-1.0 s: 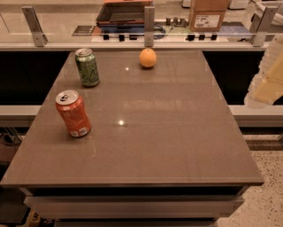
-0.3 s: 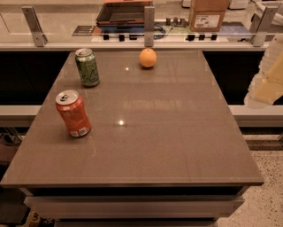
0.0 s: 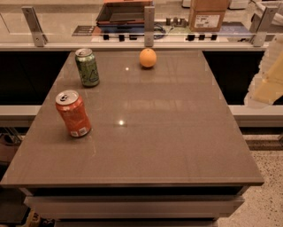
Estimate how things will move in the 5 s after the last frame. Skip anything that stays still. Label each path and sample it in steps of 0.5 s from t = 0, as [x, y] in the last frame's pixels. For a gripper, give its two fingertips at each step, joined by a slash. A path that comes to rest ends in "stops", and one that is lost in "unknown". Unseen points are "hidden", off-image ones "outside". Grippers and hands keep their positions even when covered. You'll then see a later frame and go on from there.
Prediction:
robot gripper: [249, 103]/[256, 0] [249, 103]/[256, 0] [249, 103]/[256, 0] [249, 103]/[256, 0] [249, 103]/[256, 0] [249, 103]/[256, 0] [249, 103]/[256, 0] [248, 100]/[254, 3] [242, 89]/[247, 13] [242, 86]/[247, 16] [247, 100]/[253, 0]

